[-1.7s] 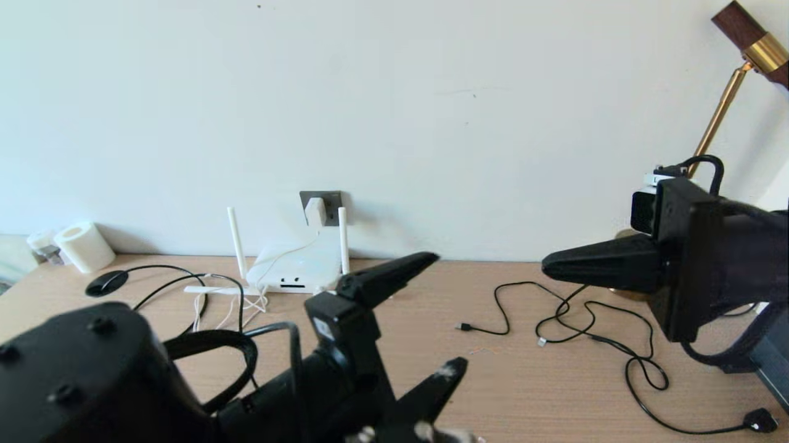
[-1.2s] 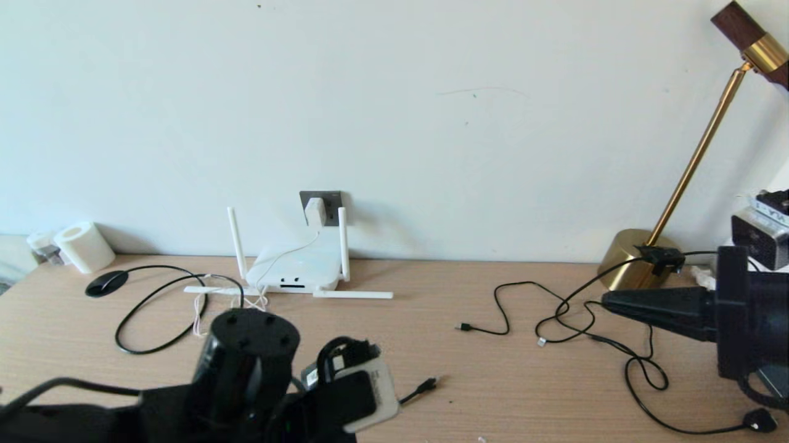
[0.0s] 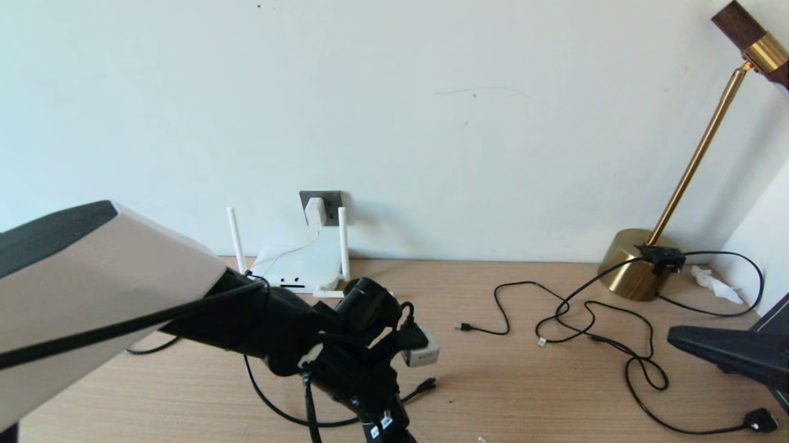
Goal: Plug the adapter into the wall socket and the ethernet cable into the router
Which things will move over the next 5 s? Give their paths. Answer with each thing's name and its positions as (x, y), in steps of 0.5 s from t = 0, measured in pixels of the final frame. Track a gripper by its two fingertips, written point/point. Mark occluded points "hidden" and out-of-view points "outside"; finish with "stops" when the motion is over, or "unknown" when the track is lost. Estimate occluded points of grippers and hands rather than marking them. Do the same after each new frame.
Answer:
black ethernet cable: (240, 332) (240, 332) (240, 332) (243, 329) (247, 324) (250, 320) hidden (280, 305) (281, 309) (290, 311) (297, 313)
left gripper: (397, 441)/(417, 442) (396, 406)/(422, 436) (398, 389)/(422, 418) (409, 377)/(427, 398) (426, 366)/(437, 379) (450, 338)/(456, 345) (500, 279)/(505, 289) (523, 310)/(527, 319) (531, 328)/(534, 338) (569, 330)/(570, 340) (594, 333)/(594, 343)
right gripper: (668, 331)/(668, 340) (672, 339)/(672, 347) (674, 350)/(674, 357) (674, 344)/(674, 351) (674, 326)/(674, 333) (668, 301)/(668, 309) (646, 272)/(648, 292) (638, 302)/(638, 341) (640, 320)/(631, 345) (621, 331)/(619, 374) (613, 339)/(617, 389)

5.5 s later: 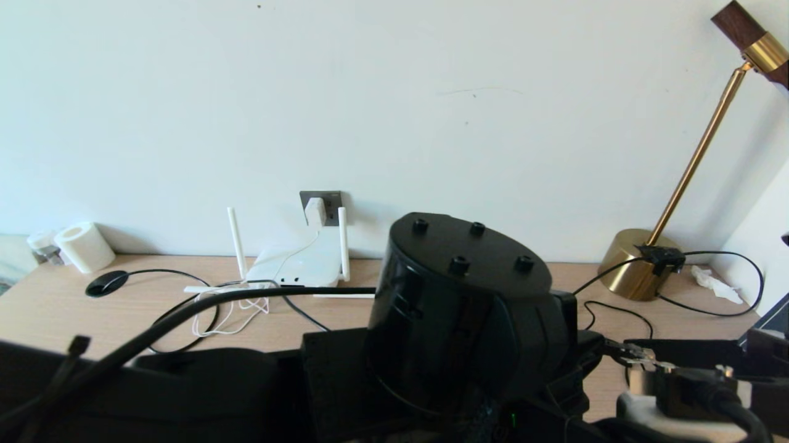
black ethernet cable: (300, 314) (300, 314) (300, 314) (300, 314) (302, 310) (306, 305) (309, 301) stops
left gripper: (602, 340)/(602, 349) (603, 338)/(603, 348) (605, 337)/(605, 348) (609, 315)/(608, 380) (599, 272)/(598, 382) (584, 225)/(585, 376) (577, 192)/(581, 367) (581, 180)/(592, 353) (586, 176)/(600, 345) (591, 186)/(603, 346) (596, 203)/(604, 346)
right gripper: (624, 343)/(627, 381) (622, 351)/(625, 364) (620, 352)/(621, 359) (615, 356)/(616, 363) (611, 334)/(612, 342) (608, 305)/(609, 315) (609, 283)/(609, 294) (615, 270)/(615, 281) stops

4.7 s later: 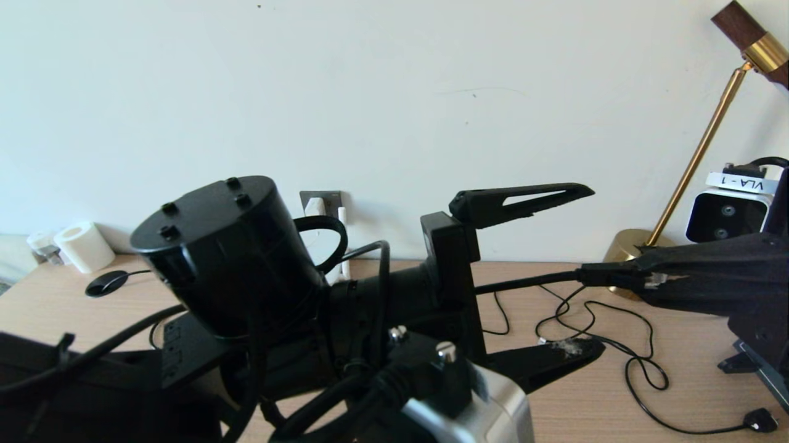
black ethernet cable: (314, 302) (314, 302) (314, 302) (309, 300) (303, 298) (258, 305) (233, 327) (222, 340) (215, 343) (209, 345) (204, 345)
left gripper: (594, 191)/(604, 347) (597, 217)/(604, 343) (604, 274)/(607, 293) (581, 265)/(583, 280) (558, 255)/(560, 268) (454, 222)/(460, 231) (375, 265)/(382, 270) (331, 308)/(340, 312) (311, 334)/(320, 337) (301, 346)/(310, 349) (294, 343)/(303, 345)
right gripper: (620, 268)/(620, 281) (621, 269)/(621, 281) (620, 273)/(620, 285) (632, 250)/(620, 300) (643, 227)/(619, 314) outside outside outside outside outside outside

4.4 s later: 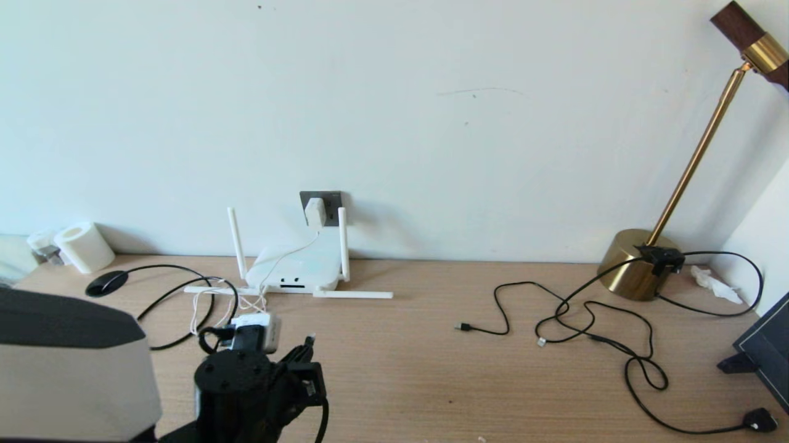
black ethernet cable: (210, 345) (205, 345) (201, 345) (196, 344) (194, 341) (194, 339) (194, 337) stops
left gripper: (302, 347)/(312, 349) (295, 343)/(305, 346) (288, 340)/(298, 342) (281, 333)/(291, 336) (280, 318)/(290, 320) (286, 314)/(296, 316) (284, 307)/(294, 309) (284, 304)/(294, 307) stops

